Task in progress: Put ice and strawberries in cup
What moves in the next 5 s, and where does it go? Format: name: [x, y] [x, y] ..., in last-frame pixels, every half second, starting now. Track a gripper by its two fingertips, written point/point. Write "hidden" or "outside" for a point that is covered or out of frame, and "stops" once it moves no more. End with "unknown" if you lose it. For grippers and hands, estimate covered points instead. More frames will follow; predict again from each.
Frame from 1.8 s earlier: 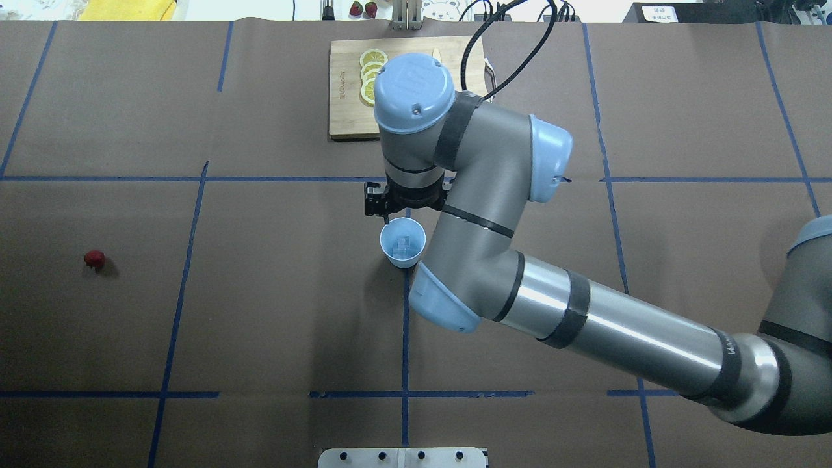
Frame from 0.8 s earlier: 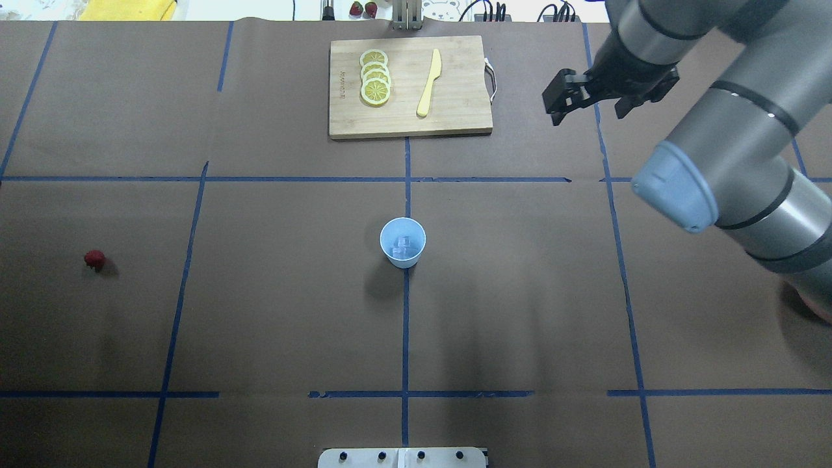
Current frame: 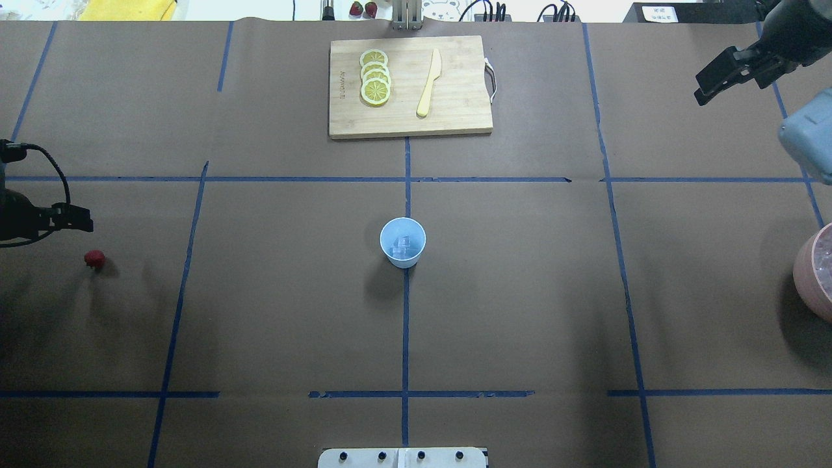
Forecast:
red strawberry: [95, 259] [95, 259] [95, 259] [95, 259] [95, 259] [95, 259] [95, 258] [106, 251] [165, 237] [246, 234] [332, 238]
robot's left gripper: [50, 239]/[100, 233] [74, 246]/[121, 238] [76, 250]/[123, 242] [68, 258]/[115, 250] [72, 265]/[119, 257] [81, 266]/[118, 259] [94, 263]/[111, 260] [98, 260]/[116, 256] [192, 238]/[212, 233] [321, 255]/[340, 247] [379, 255]/[398, 247]
robot's right gripper: [708, 101]/[764, 85] [717, 102]/[774, 86] [720, 100]/[776, 84] [720, 101]/[777, 85] [722, 102]/[778, 87] [726, 104]/[782, 89] [729, 107]/[785, 92] [737, 114]/[794, 100] [801, 125]/outside outside outside

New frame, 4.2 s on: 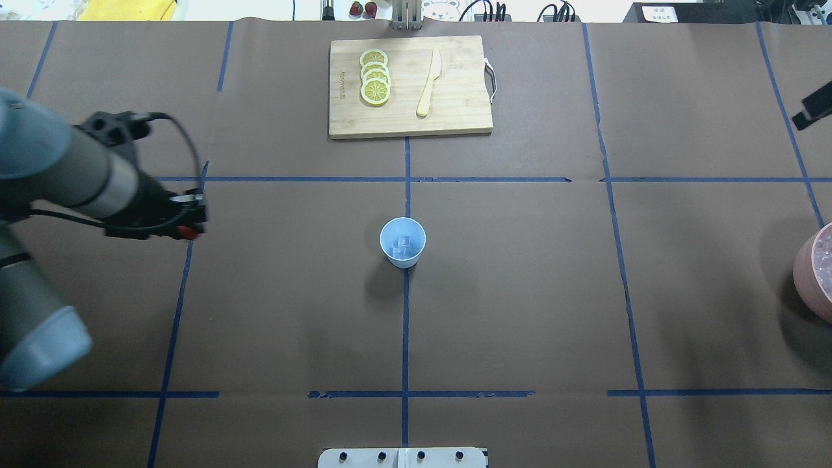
red strawberry: [187, 231] [273, 236] [359, 240] [402, 241] [402, 241] [398, 233] [398, 248] stops
robot's left gripper: [240, 244]/[260, 237] [342, 256]/[361, 248] [392, 252]/[410, 244] [397, 251]/[415, 243] [396, 248]/[414, 241] [393, 241]/[411, 233] [384, 239]/[416, 224] [358, 213]/[403, 193] [281, 181]/[333, 166] [156, 142]/[215, 139] [15, 114]/[76, 120]
robot's right gripper: [824, 130]/outside outside outside outside outside outside outside outside outside outside outside

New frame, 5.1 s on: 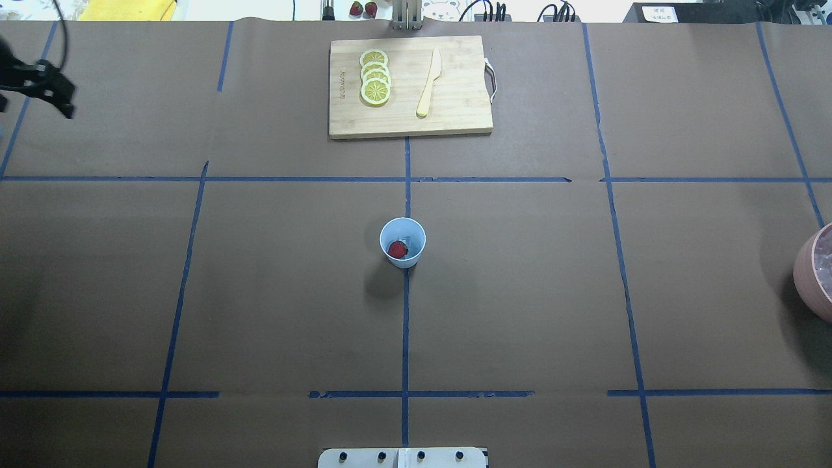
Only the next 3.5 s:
robot's left gripper: outside/[40, 117] outside outside outside outside outside stops

